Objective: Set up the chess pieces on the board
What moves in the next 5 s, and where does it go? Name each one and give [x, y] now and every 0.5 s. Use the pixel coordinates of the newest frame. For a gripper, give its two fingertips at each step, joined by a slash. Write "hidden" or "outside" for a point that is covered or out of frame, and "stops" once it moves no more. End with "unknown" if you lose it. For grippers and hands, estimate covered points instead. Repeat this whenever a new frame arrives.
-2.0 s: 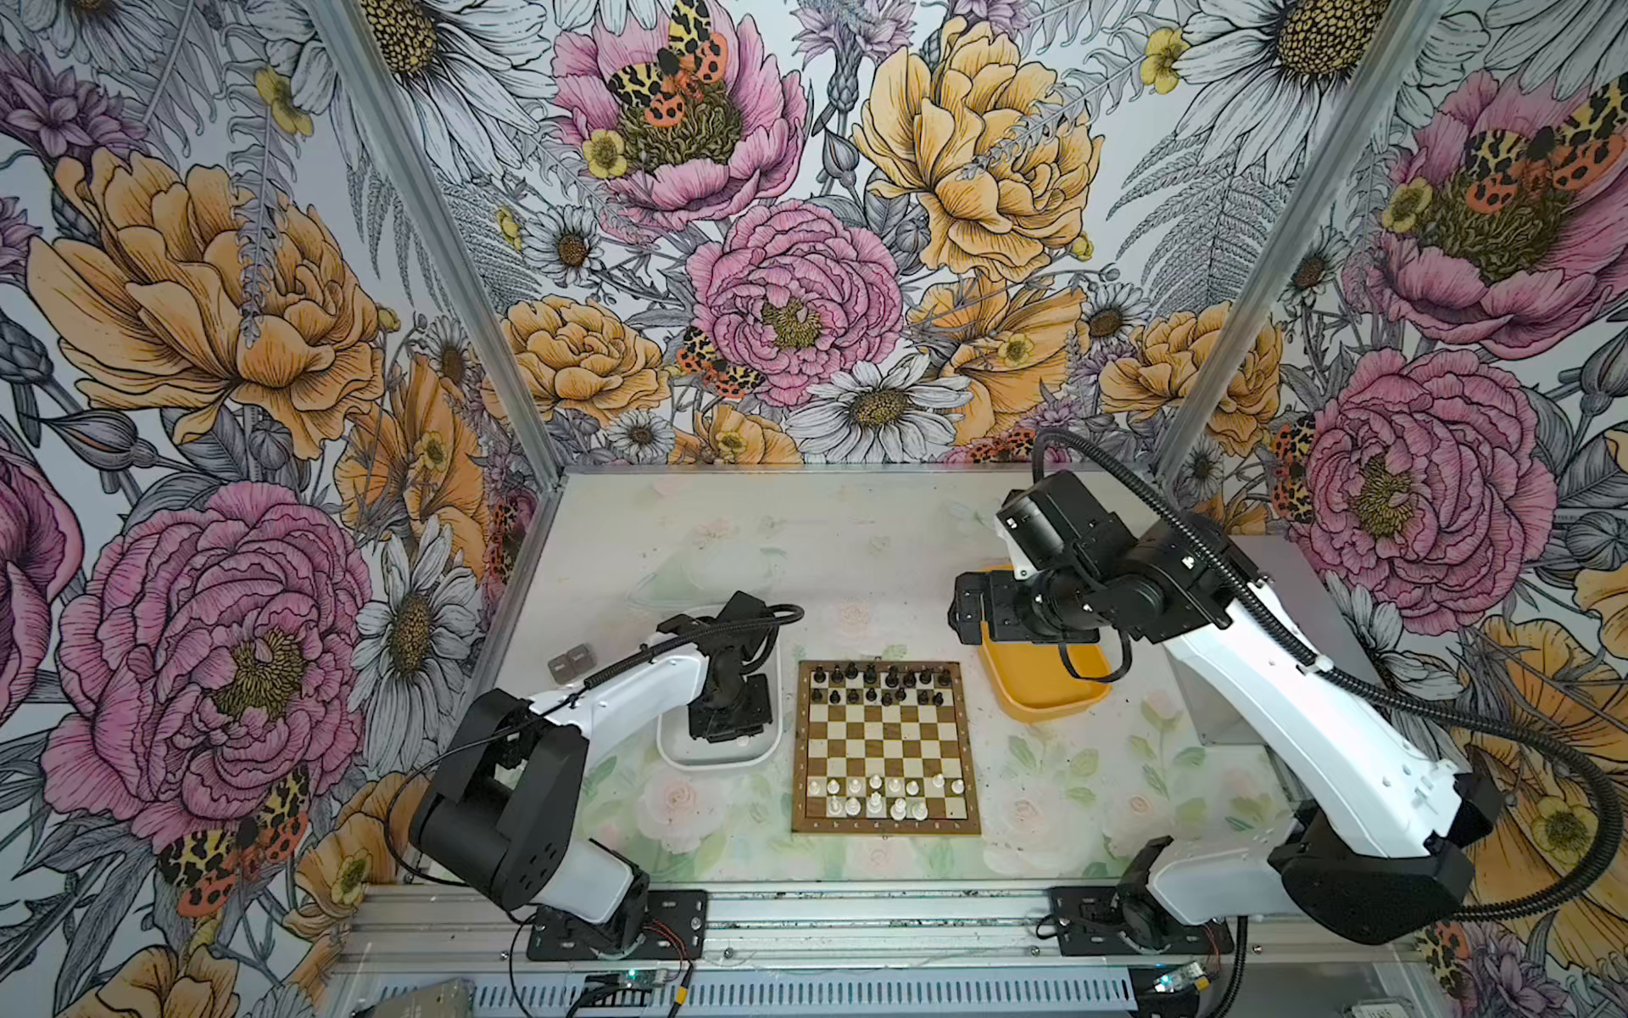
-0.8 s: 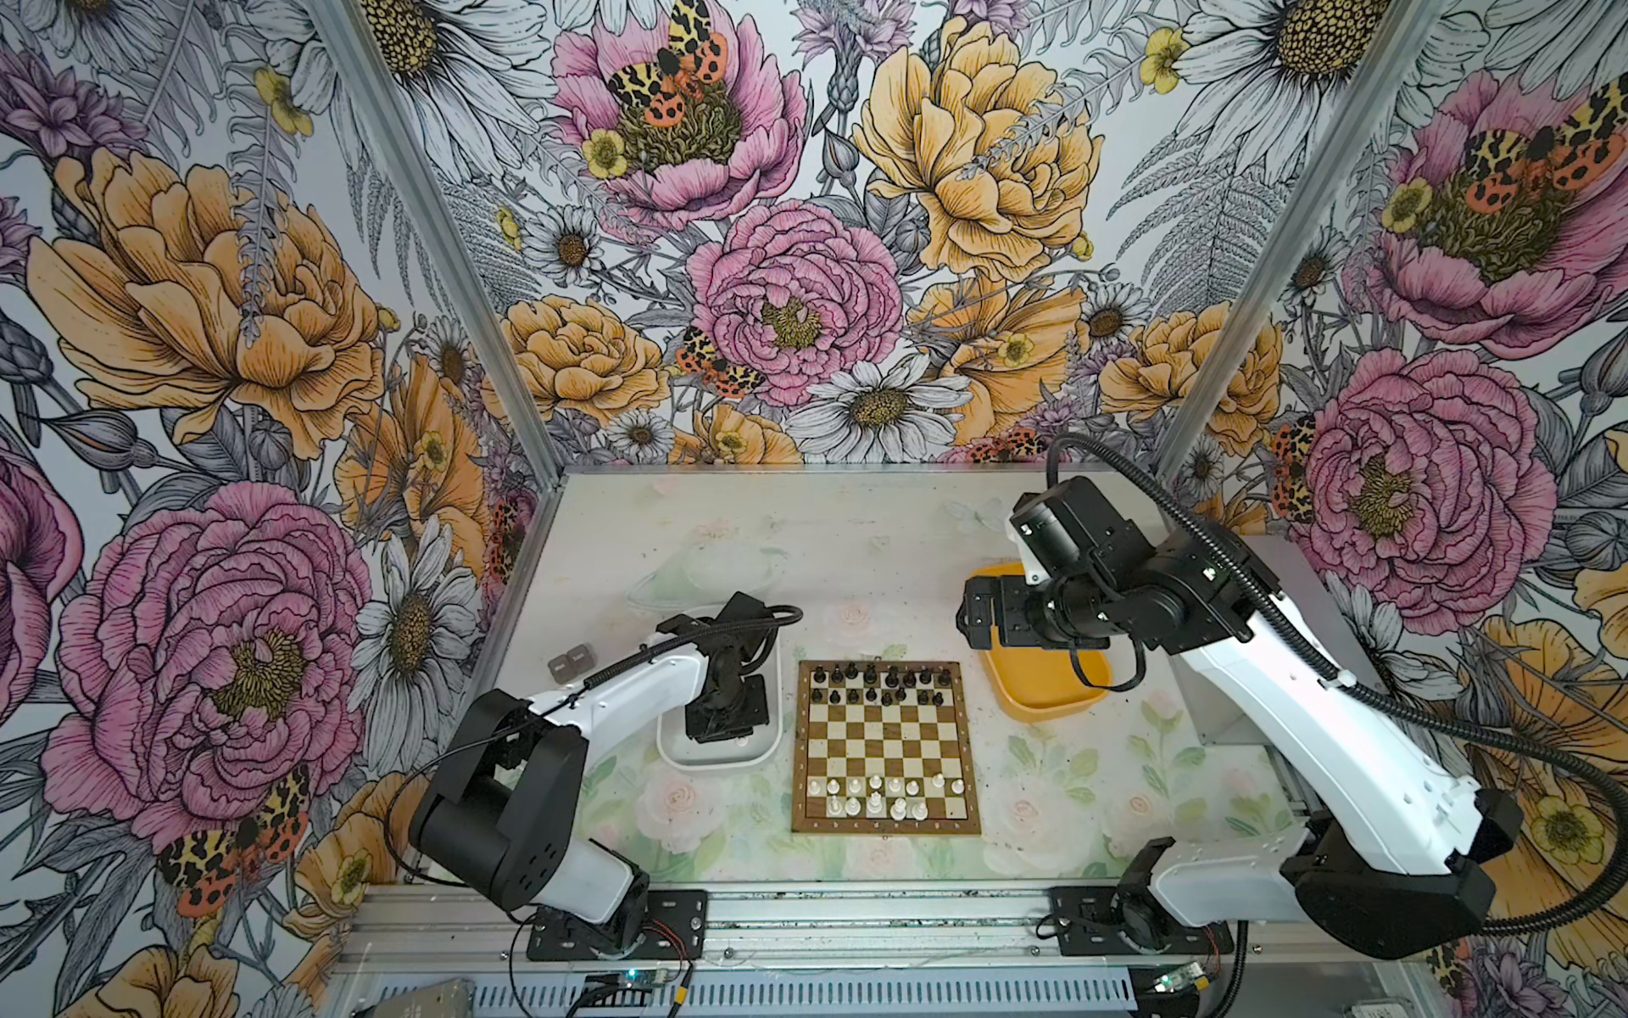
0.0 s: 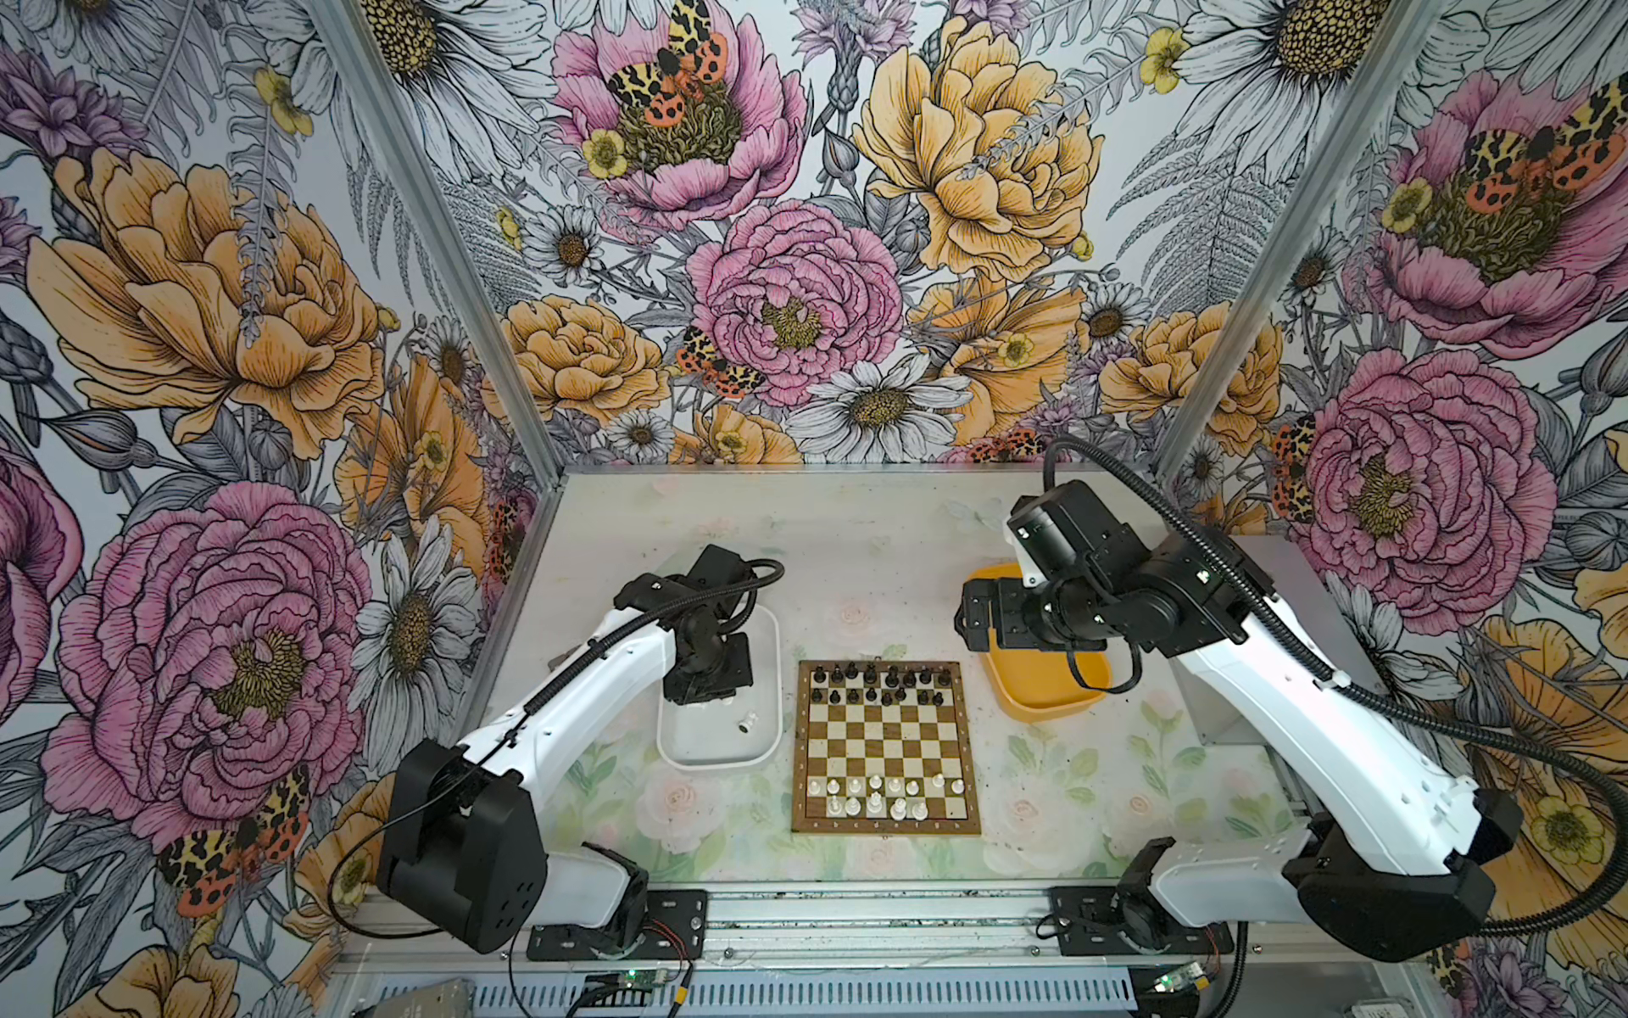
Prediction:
robot's left gripper: [723, 691]/[728, 690] [744, 731]/[750, 730] [770, 780]/[777, 779] [791, 799]/[797, 798] [802, 802]/[809, 801] [802, 800]/[808, 800] [810, 799]/[817, 799] [807, 801]/[821, 800] [804, 788]/[826, 785] [699, 730]/[721, 718] [669, 726]/[690, 714]
robot's right gripper: [958, 623]/[1037, 623] [976, 664]/[1052, 661] [1008, 690]/[1082, 681] [1024, 710]/[1097, 698] [1030, 715]/[1104, 703] [1033, 716]/[1107, 704] [1037, 719]/[1111, 707] [1037, 719]/[1111, 707] [1037, 717]/[1112, 705] [1005, 692]/[1079, 679] [958, 660]/[1030, 649]

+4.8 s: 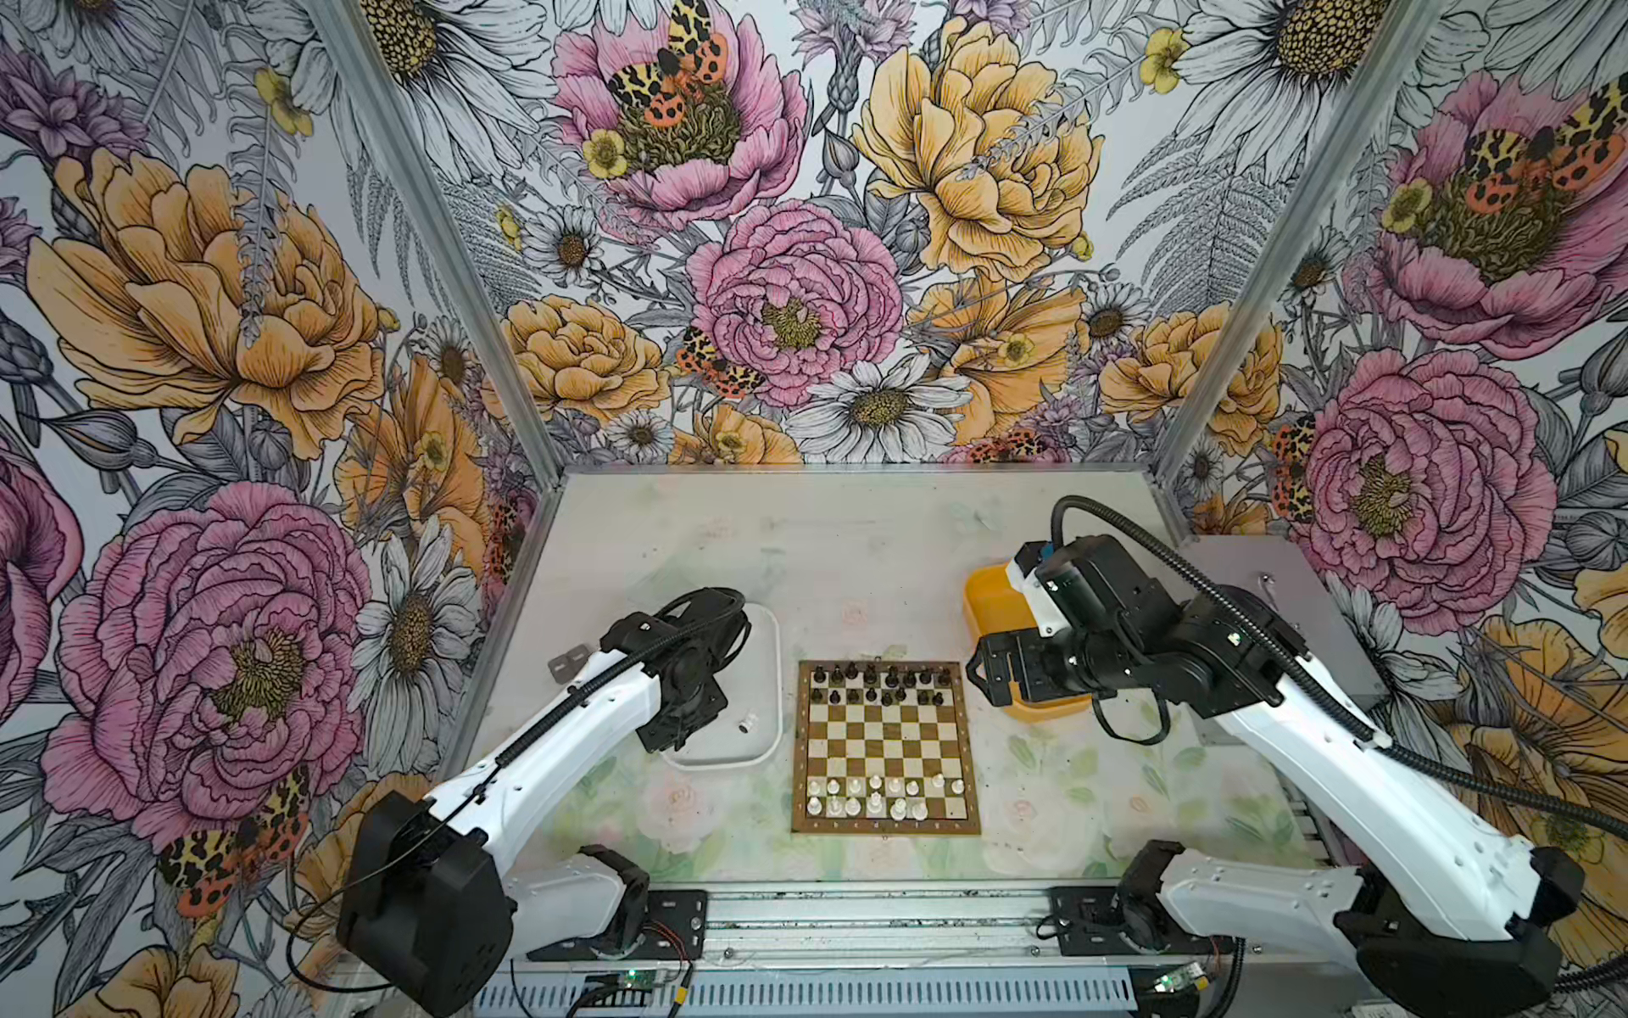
robot's left gripper: [668, 730]/[689, 718] [682, 712]/[701, 701] [686, 708]/[703, 695] [680, 719]/[695, 706] [686, 708]/[700, 695] [682, 726]/[692, 710] [678, 724]/[689, 699] [678, 718]/[688, 694] [681, 715]/[685, 705] [684, 710]/[688, 702] [695, 672]/[701, 663]
robot's right gripper: [971, 671]/[1044, 659] [958, 649]/[1028, 641] [980, 657]/[1050, 651] [990, 657]/[1061, 653] [996, 655]/[1066, 652] [999, 654]/[1070, 647] [1011, 655]/[1082, 648] [1021, 656]/[1092, 651] [1031, 657]/[1102, 654] [1021, 657]/[1092, 654] [934, 645]/[990, 644]

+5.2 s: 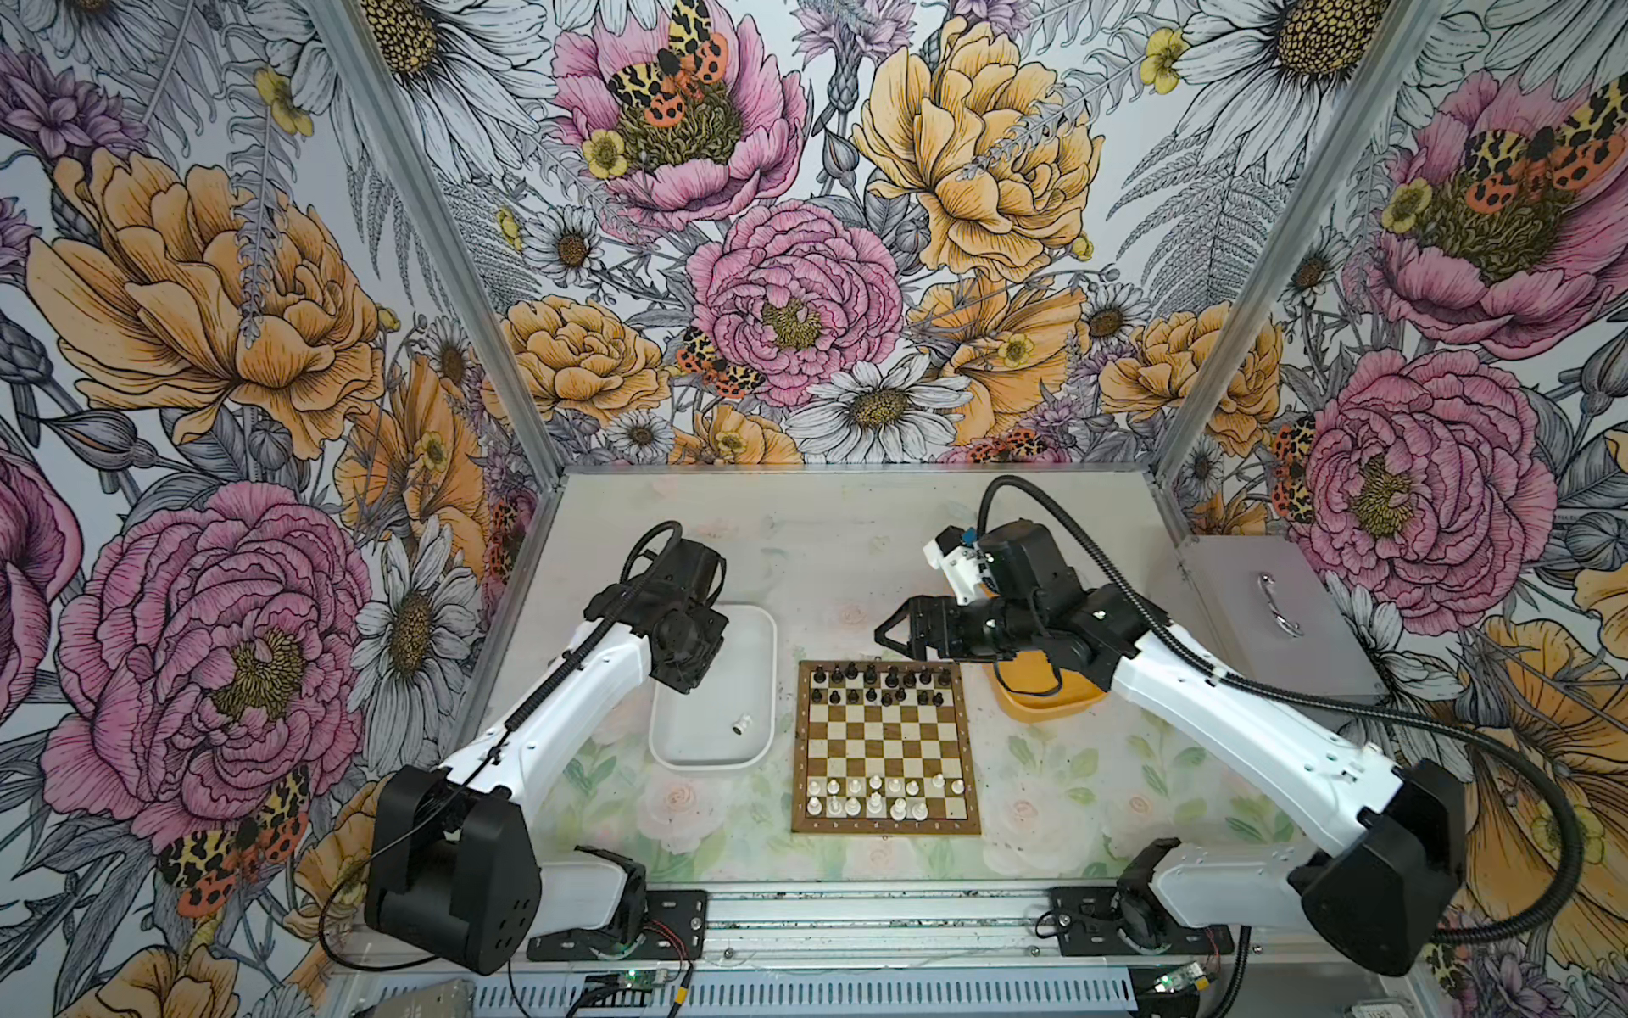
white chess piece: hidden [725, 639] [721, 637] [718, 638] [715, 639] [715, 639] [712, 644] [712, 644] [712, 646] [718, 652] [798, 660]
robot's left gripper: [702, 659]/[707, 650] [714, 652]/[719, 642] [713, 648]/[718, 639] [711, 647]/[716, 638] [711, 652]/[716, 642] [710, 651]/[714, 641] [709, 651]/[714, 641] [709, 651]/[713, 641] [709, 652]/[714, 642] [703, 660]/[718, 632] [673, 684]/[711, 628]
robot's right gripper: [876, 637]/[923, 640] [760, 642]/[780, 641] [723, 638]/[740, 637] [721, 641]/[735, 640] [719, 640]/[727, 640] [718, 644]/[727, 643] [716, 647]/[724, 646] [719, 647]/[723, 647] [719, 649]/[723, 648] [724, 653]/[728, 652] [804, 655]/[808, 654]

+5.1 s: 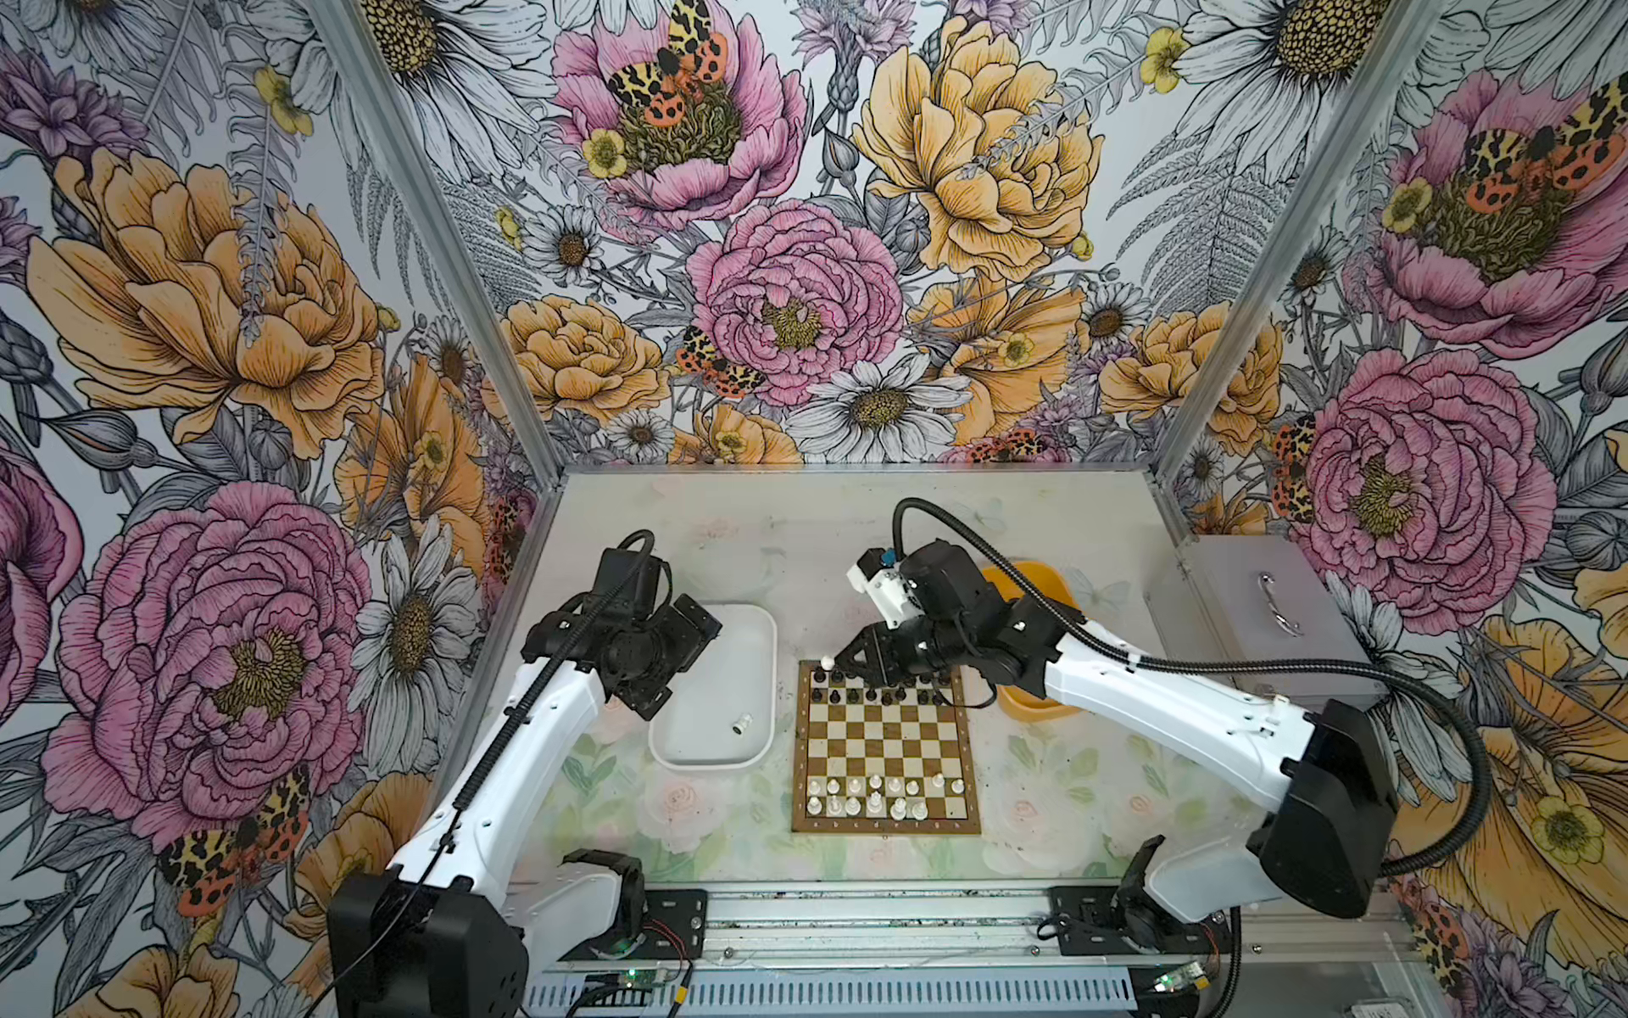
white chess piece: [827, 662] [929, 733] [984, 789] hidden hidden hidden hidden hidden hidden hidden hidden
robot's left gripper: [672, 688]/[715, 631] [696, 668]/[756, 624] [701, 691]/[765, 650] [701, 719]/[766, 678] [693, 720]/[758, 678] [682, 720]/[746, 676] [674, 719]/[738, 674] stops
robot's right gripper: [838, 664]/[842, 663] [950, 737]/[954, 735] [996, 794]/[1001, 792] [989, 810]/[994, 807] [971, 813]/[977, 810] [963, 811]/[969, 808] [958, 808]/[963, 805] [956, 807]/[961, 804] [959, 807]/[964, 804] [953, 810]/[971, 799] [946, 806]/[970, 791]

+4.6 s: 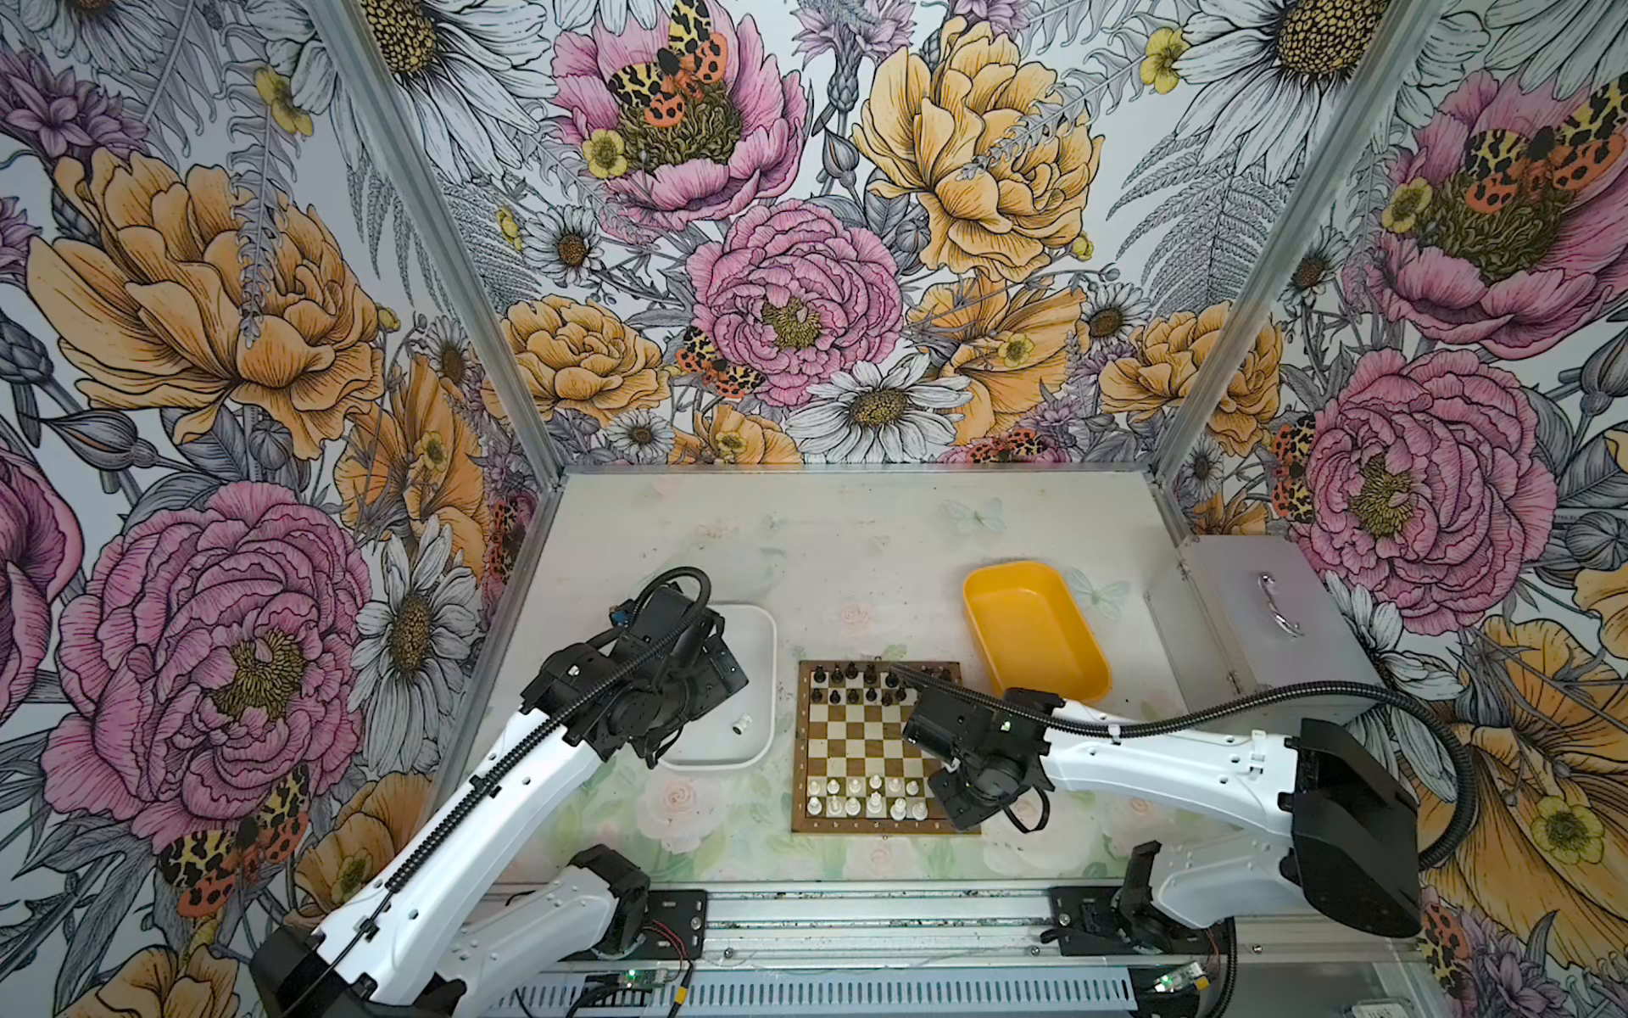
robot's left gripper: [668, 718]/[731, 672] [667, 717]/[731, 671] [670, 756]/[730, 719] [685, 734]/[732, 719] [706, 718]/[750, 714] [716, 729]/[752, 728] [720, 730]/[749, 728] [723, 729]/[744, 727] [728, 728]/[739, 727] [752, 703]/[763, 703] [778, 699]/[788, 701]
robot's right gripper: [952, 810]/[971, 799] [943, 803]/[969, 787] [921, 734]/[958, 717] [911, 671]/[951, 660] [909, 661]/[949, 652] [919, 656]/[959, 648] [921, 656]/[962, 648] [923, 657]/[965, 650] [923, 657]/[965, 650] [897, 668]/[933, 668] [838, 644]/[862, 649]

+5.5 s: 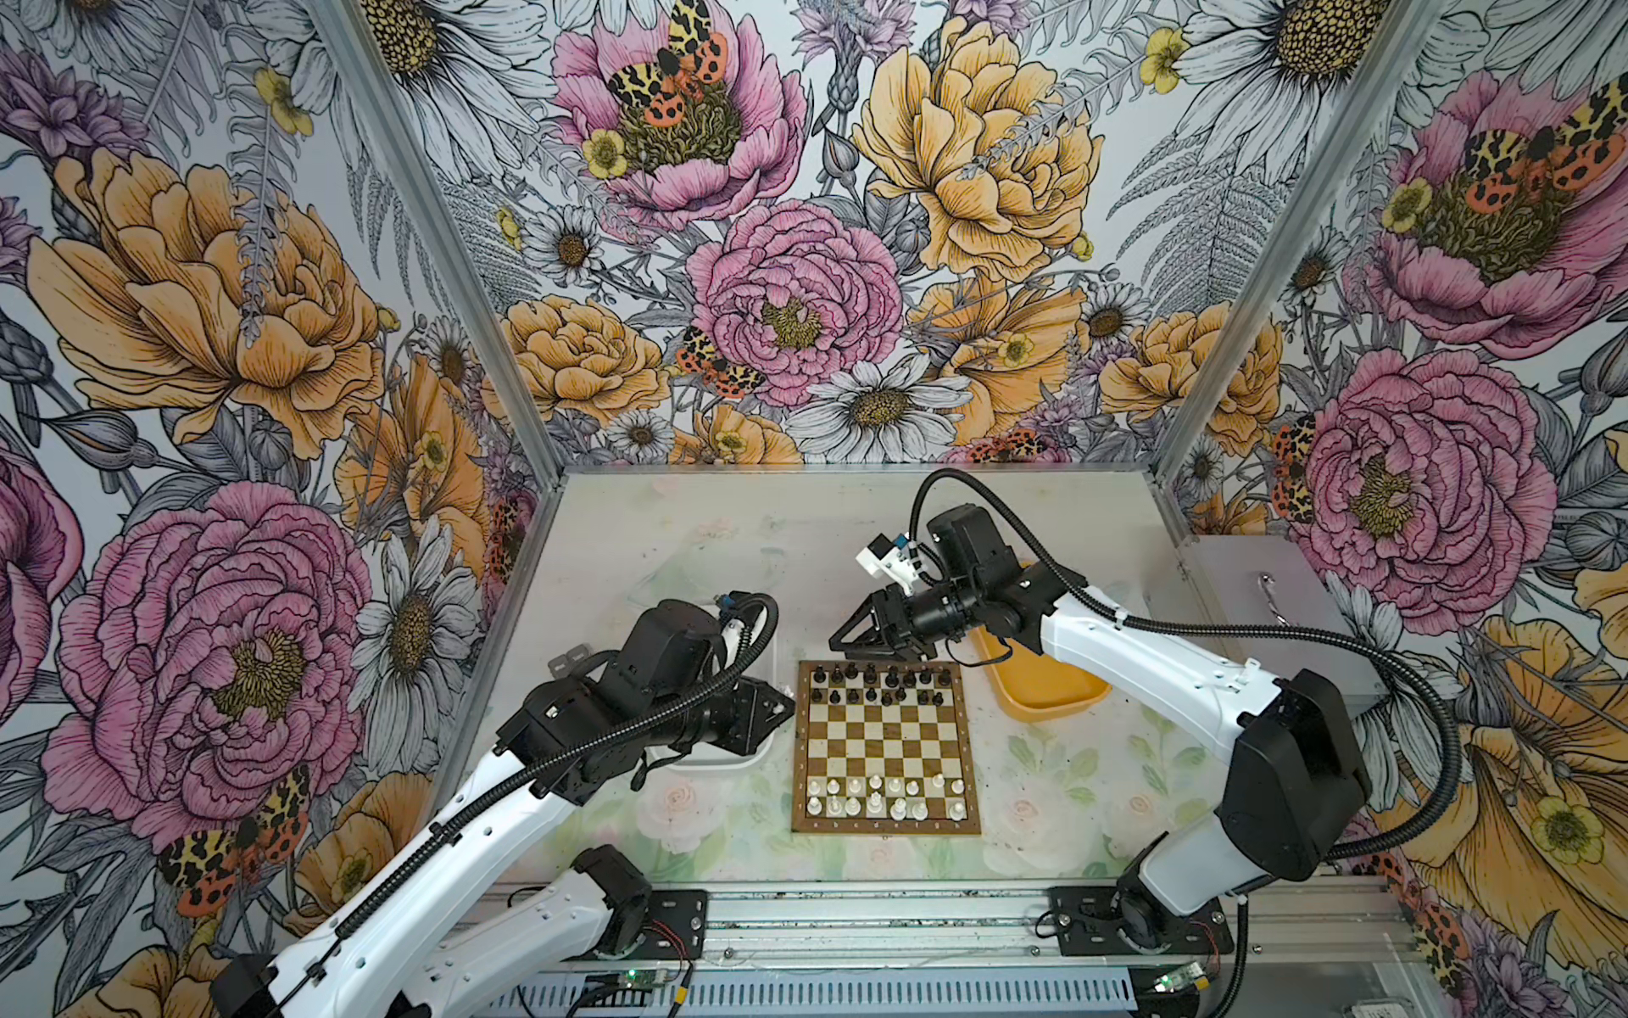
white chess piece: [796, 705] [806, 713] [807, 713] [809, 713] [809, 713] [809, 713] [806, 713] [801, 713] [814, 687] [839, 675] [872, 687]
robot's left gripper: [783, 707]/[793, 710] [793, 717]/[803, 720] [794, 717]/[804, 721] [796, 717]/[806, 720] [798, 719]/[808, 722] [799, 719]/[809, 723] [798, 719]/[812, 723] [790, 714]/[824, 726] [771, 703]/[832, 722] [732, 689]/[798, 694] [712, 684]/[780, 665]
robot's right gripper: [831, 646]/[845, 655] [810, 667]/[819, 674] [803, 685]/[810, 690] [802, 696]/[810, 701] [799, 705]/[805, 709] [800, 707]/[803, 708] [801, 706]/[803, 708] [798, 701]/[800, 702] [810, 666]/[812, 668] [838, 662]/[841, 663] [897, 701]/[900, 701]

